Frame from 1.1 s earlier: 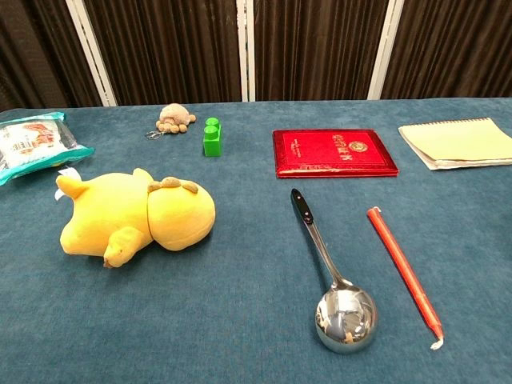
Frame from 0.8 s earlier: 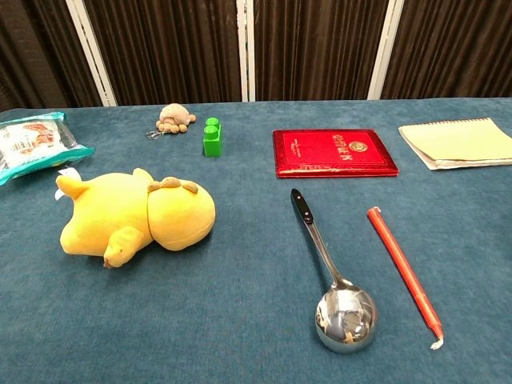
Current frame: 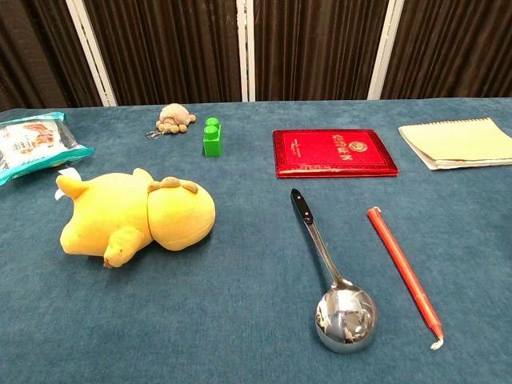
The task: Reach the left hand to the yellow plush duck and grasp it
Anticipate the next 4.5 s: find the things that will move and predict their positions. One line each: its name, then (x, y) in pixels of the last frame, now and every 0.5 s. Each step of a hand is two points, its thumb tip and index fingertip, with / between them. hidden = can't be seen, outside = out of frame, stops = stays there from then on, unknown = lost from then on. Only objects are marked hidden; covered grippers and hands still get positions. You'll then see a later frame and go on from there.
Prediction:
yellow plush duck: (136, 215) (136, 215) (136, 215) (140, 213) (148, 210) (139, 214) (131, 212) (103, 202) (125, 211) (134, 217)
left robot hand: outside (3, 162)/(16, 126) (47, 195)/(105, 154) (108, 206)/(155, 169) (140, 210)/(184, 171) (156, 204)/(198, 168) (133, 209)/(175, 169) (92, 193)/(137, 153) (116, 206)/(160, 167) (128, 204)/(176, 164)

